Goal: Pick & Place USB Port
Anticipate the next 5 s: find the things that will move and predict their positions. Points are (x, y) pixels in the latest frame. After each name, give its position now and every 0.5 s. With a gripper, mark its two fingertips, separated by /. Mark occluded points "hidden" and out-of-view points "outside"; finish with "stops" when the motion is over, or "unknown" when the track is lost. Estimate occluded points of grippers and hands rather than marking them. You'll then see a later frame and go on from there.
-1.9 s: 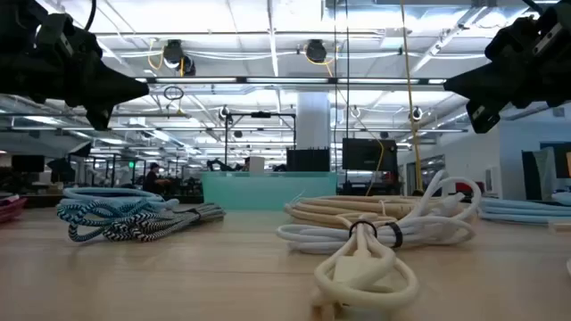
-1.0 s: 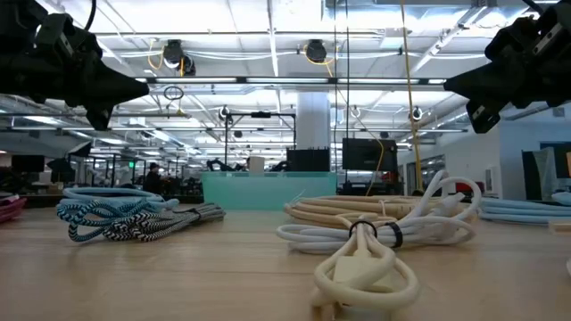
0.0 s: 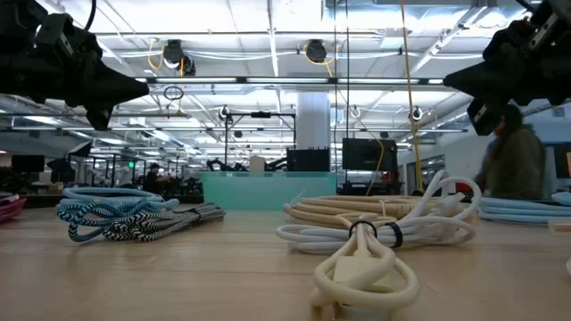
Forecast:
robot's left gripper: (149, 91)/(148, 89) (149, 91)/(148, 89) (149, 91)/(148, 89) (144, 50)/(144, 47) outside outside outside outside stops
robot's right gripper: (449, 93)/(449, 93) (445, 54)/(445, 54) (436, 59)/(436, 59) (438, 60)/(438, 60) outside outside (383, 4)/(383, 28) (431, 111)/(430, 118) (431, 155)/(423, 153) (426, 175)/(421, 171) (420, 187)/(417, 183)

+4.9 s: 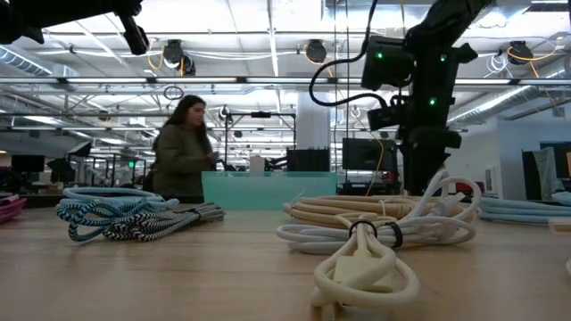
beige coiled cable: hidden hidden (414, 181) (356, 141) (303, 136) (292, 165) (297, 169) hidden hidden hidden hidden
teal plastic bin: (269, 191) (269, 191) (269, 191) (269, 191) (269, 191) (272, 191) (282, 191) stops
robot's left gripper: outside outside outside outside outside outside outside outside outside (180, 3)/(179, 0) (129, 2)/(128, 1)
robot's right gripper: (417, 182)/(413, 178) (448, 209)/(446, 204) (445, 197)/(445, 197) (343, 106)/(344, 106) (286, 141)/(288, 142) (300, 165)/(301, 165) (311, 168)/(313, 167) (314, 164)/(317, 162) (310, 77)/(313, 89) (335, 63)/(337, 79) (359, 98)/(359, 113)

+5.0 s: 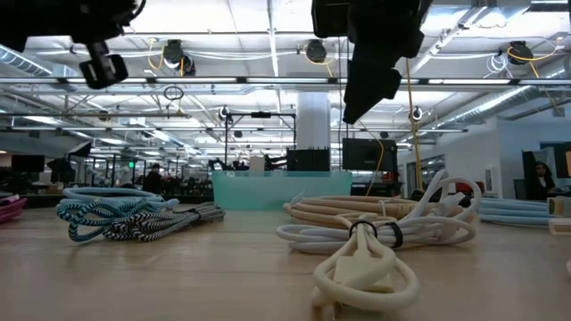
red coiled cable: (7, 209) (7, 209) (7, 209) (7, 209) (7, 209) (7, 209) hidden (94, 132) (170, 50) hidden hidden
robot's left gripper: (129, 2)/(128, 1) outside outside outside outside outside/(5, 227) outside (107, 134)/(110, 132) (215, 5)/(216, 2) outside outside
robot's right gripper: (359, 98)/(359, 113) (365, 109)/(364, 121) (383, 128)/(383, 134) (390, 135)/(393, 140) (389, 138)/(387, 139) (391, 138)/(388, 139) (395, 138)/(391, 139) (371, 99)/(368, 108) outside outside outside

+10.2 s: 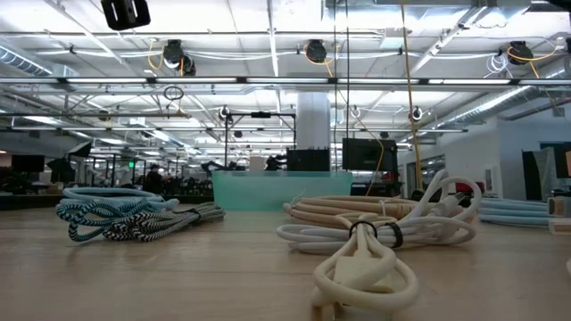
robot's left gripper: outside outside outside outside outside outside outside outside outside outside (141, 56)/(140, 55)
robot's right gripper: outside (480, 41)/(494, 51) (343, 4)/(349, 18) outside/(318, 3) outside/(320, 11) (322, 10)/(324, 25) (325, 17)/(328, 33) (327, 26)/(331, 41) (327, 28)/(331, 43) (327, 28)/(331, 43) outside/(318, 5)

